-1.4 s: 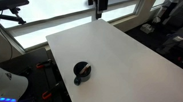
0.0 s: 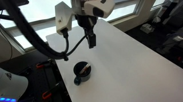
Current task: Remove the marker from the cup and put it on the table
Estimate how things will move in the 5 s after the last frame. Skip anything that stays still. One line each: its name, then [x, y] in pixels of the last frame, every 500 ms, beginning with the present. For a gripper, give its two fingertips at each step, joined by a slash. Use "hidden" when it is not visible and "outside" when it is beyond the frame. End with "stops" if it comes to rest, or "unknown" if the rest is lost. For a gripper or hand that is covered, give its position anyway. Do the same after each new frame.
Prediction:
gripper: [92, 47]/[87, 35] [85, 52]/[81, 40] [85, 53]/[81, 40] [85, 61]/[81, 49] [91, 66]/[87, 54] [85, 69]/[82, 57] [83, 72]/[80, 59] [83, 76]/[81, 64] [84, 77]/[81, 64] [85, 77]/[82, 64] [86, 76]/[83, 64]

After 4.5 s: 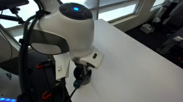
red-capped marker: [85, 73] [85, 73] [85, 73] [84, 74] [83, 75] [83, 74] [82, 73] [82, 68] [83, 58] [82, 46] [79, 37]
gripper: [85, 77]/[82, 64] [86, 76]/[83, 64] [87, 76]/[85, 67] [86, 77]/[84, 68] [85, 76]/[83, 71] [84, 75]/[84, 72] [84, 75]/[84, 72] [84, 73]/[83, 70] [85, 65]/[84, 62] [84, 46]/[83, 44] [80, 37]/[79, 35]

